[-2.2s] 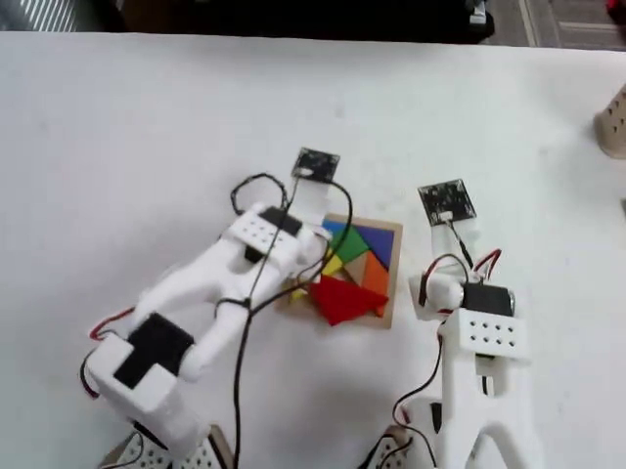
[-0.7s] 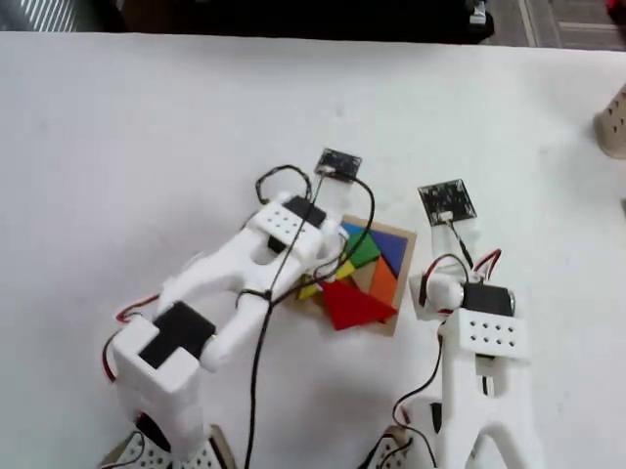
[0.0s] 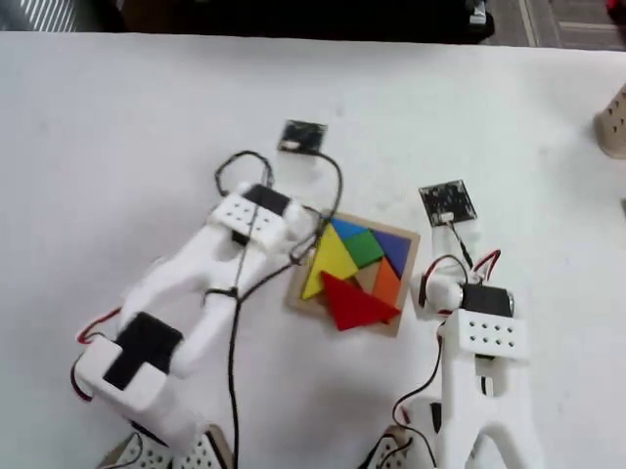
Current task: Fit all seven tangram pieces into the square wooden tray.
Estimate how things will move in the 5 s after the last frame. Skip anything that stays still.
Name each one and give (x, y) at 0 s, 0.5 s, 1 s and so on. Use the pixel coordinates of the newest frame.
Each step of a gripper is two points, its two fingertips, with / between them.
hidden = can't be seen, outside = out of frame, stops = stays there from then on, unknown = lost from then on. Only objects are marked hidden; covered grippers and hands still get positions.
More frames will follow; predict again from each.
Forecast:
red large triangle: (354, 304) (354, 304) (355, 301) (356, 294) hidden (353, 284) (351, 251) (351, 249) (351, 251) stops
left gripper: (281, 243)/(291, 247) (208, 206)/(218, 206) (195, 200)/(205, 199) (195, 200)/(205, 199) (195, 200)/(205, 199) (195, 198)/(205, 197) (201, 202)/(212, 201) (246, 223)/(256, 224) (291, 235)/(301, 238) (313, 230)/(324, 233) (337, 228)/(348, 231)
right gripper: (442, 284)/(454, 282) (404, 303)/(416, 297) (364, 324)/(377, 311) (354, 317)/(373, 296) (351, 305)/(378, 281) (352, 302)/(377, 279) (368, 277)/(390, 262) (441, 302)/(460, 296) (478, 341)/(499, 338) (475, 348)/(496, 345) (472, 351)/(493, 348)

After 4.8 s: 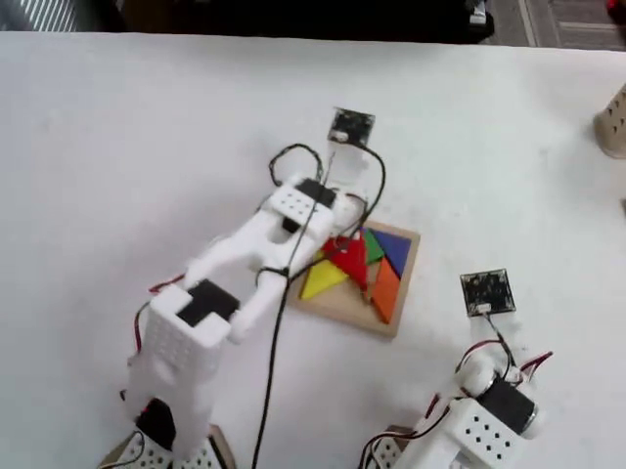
red large triangle: (349, 256) (348, 254) (347, 253) (346, 253) (354, 258) (362, 263) (362, 263) (362, 263) (362, 276) (355, 292) (347, 298)
left gripper: (327, 227)/(337, 230) (353, 230)/(363, 234) (335, 226)/(345, 228) (306, 220)/(317, 221) (325, 241)/(335, 243) (344, 262)/(354, 266) (339, 250)/(349, 254) (343, 252)/(352, 256) (349, 264)/(359, 268) (350, 275)/(359, 279) (343, 283)/(352, 287)

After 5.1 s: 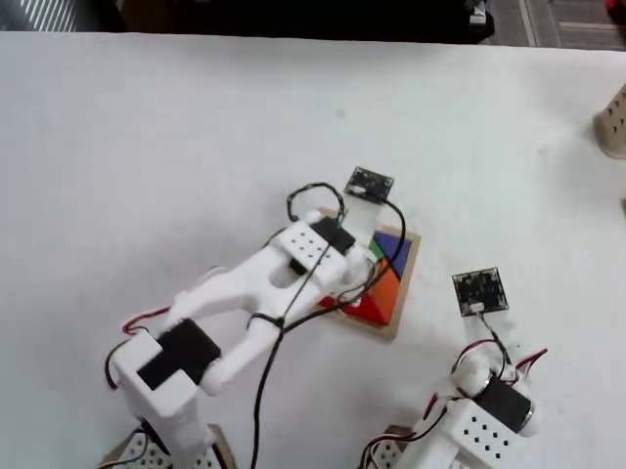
left gripper: (340, 284)/(350, 288) (352, 277)/(362, 280) (370, 284)/(379, 289) (372, 279)/(381, 284) (365, 270)/(375, 274) (358, 260)/(368, 264) (317, 245)/(327, 248) (267, 228)/(278, 231) (217, 211)/(228, 214) (223, 209)/(234, 212) (225, 209)/(236, 212)
right gripper: (469, 350)/(490, 347) (469, 350)/(490, 347) (469, 350)/(490, 347) (469, 350)/(490, 347) (469, 350)/(490, 347) (469, 350)/(490, 347) (458, 328)/(477, 324) (443, 300)/(461, 296) (428, 273)/(445, 268) (393, 271)/(407, 267) (387, 270)/(401, 267)

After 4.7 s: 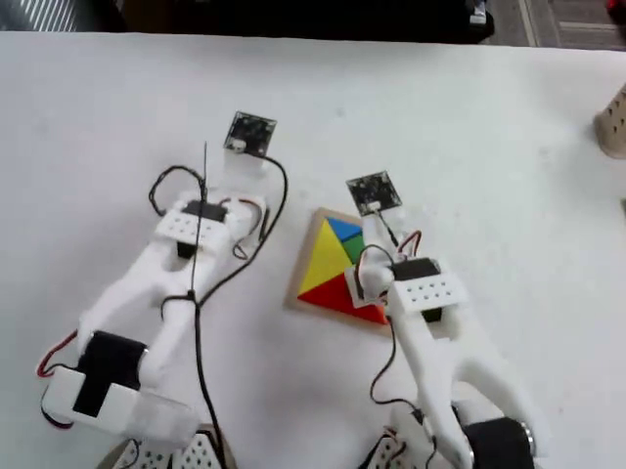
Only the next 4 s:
left gripper: (225, 208)/(236, 211) (225, 209)/(236, 212) (225, 210)/(236, 213) (225, 210)/(236, 213) (194, 226)/(204, 229) (171, 264)/(182, 265) (153, 296)/(164, 296) (151, 307)/(162, 307) (152, 311)/(162, 311)
right gripper: (379, 271)/(392, 267) (393, 270)/(406, 267) (407, 269)/(421, 267) (412, 267)/(425, 265) (404, 283)/(418, 278) (403, 307)/(416, 301) (405, 325)/(416, 318) (412, 322)/(424, 316) (413, 320)/(424, 314)

